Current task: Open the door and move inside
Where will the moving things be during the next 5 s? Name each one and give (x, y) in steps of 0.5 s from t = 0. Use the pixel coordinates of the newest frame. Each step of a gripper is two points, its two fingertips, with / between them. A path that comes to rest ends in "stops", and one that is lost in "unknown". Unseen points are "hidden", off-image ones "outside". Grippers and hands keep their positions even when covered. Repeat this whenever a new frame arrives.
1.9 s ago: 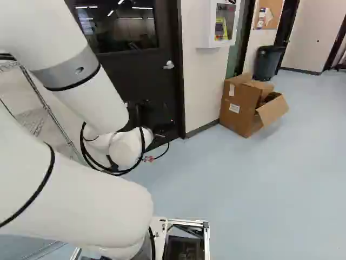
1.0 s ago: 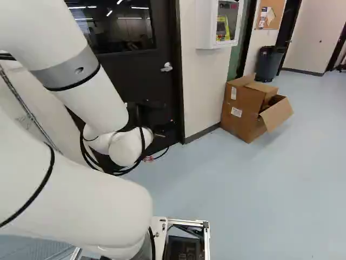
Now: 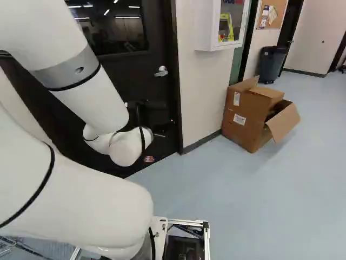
dark door with window and silver lever handle: (108, 78) (103, 81) (97, 85) (98, 88) (105, 88) stops
black robot gripper: (149, 121)/(174, 122) (149, 121)/(174, 122) (149, 121)/(174, 122) (149, 121)/(174, 122) (149, 121)/(174, 122) (149, 121)/(174, 122) (149, 115)/(174, 116) (149, 105)/(173, 106) (149, 97)/(173, 98) (149, 89)/(173, 90) (149, 83)/(173, 83)

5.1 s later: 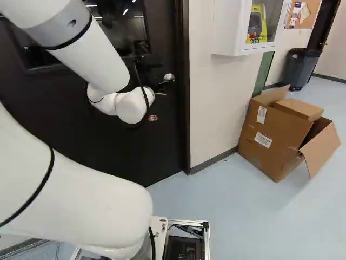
black robot gripper: (149, 82)/(174, 82) (150, 80)/(175, 77) (149, 80)/(172, 76) (148, 79)/(170, 74) (148, 78)/(169, 73) (149, 79)/(170, 75) (150, 82)/(170, 79) (151, 86)/(171, 84) (153, 90)/(171, 88) stops

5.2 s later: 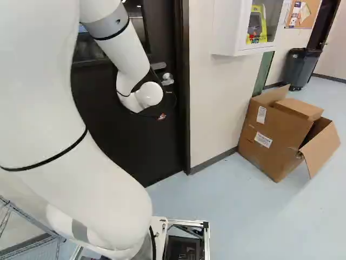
dark door with window and silver lever handle: (104, 88) (104, 88) (104, 88) (103, 87) (102, 87) (100, 86) (98, 86) (96, 85) stops
black robot gripper: (153, 90)/(171, 88) (154, 90)/(172, 87) (156, 88)/(172, 85) (157, 85)/(171, 83) (154, 84)/(168, 81) (151, 83)/(164, 80) (148, 82)/(161, 80) (145, 82)/(157, 80) (143, 82)/(154, 80) stops

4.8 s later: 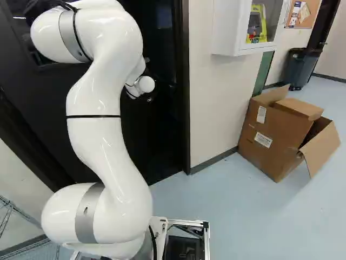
dark door with window and silver lever handle: (94, 85) (94, 85) (93, 85) (92, 84) (89, 84) (86, 83) (85, 83) (86, 83) stops
black robot gripper: (143, 82)/(155, 80) (140, 81)/(152, 80) (136, 81)/(148, 79) (131, 81)/(143, 79) (128, 81)/(139, 80) (128, 81)/(140, 80) (128, 81)/(141, 80) (129, 82)/(143, 81) (131, 83)/(146, 82) (134, 85)/(151, 84) (138, 88)/(156, 87)

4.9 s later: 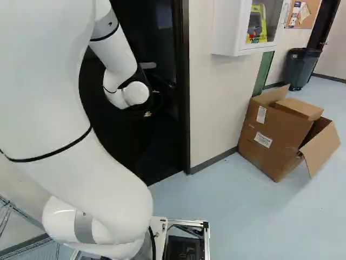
dark door with window and silver lever handle: (88, 84) (89, 84) (90, 84) (90, 84) (90, 84) (90, 84) (94, 84) (103, 84) (112, 84) (117, 84) (114, 86)
black robot gripper: (137, 87)/(155, 87) (141, 90)/(160, 90) (143, 92)/(163, 91) (141, 94)/(163, 93) (140, 97)/(164, 97) stops

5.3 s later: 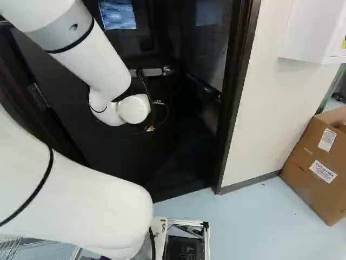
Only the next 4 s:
dark door with window and silver lever handle: (112, 88) (106, 91) (103, 94) (108, 97) (108, 99) (106, 99) (105, 98) (99, 97) (95, 96)
black robot gripper: (139, 98)/(164, 98) (139, 98)/(164, 98) (139, 98)/(164, 98) (139, 98)/(164, 98) (139, 98)/(164, 98) (138, 96)/(161, 96) (137, 94)/(158, 94) (132, 92)/(153, 92) (127, 90)/(146, 90)

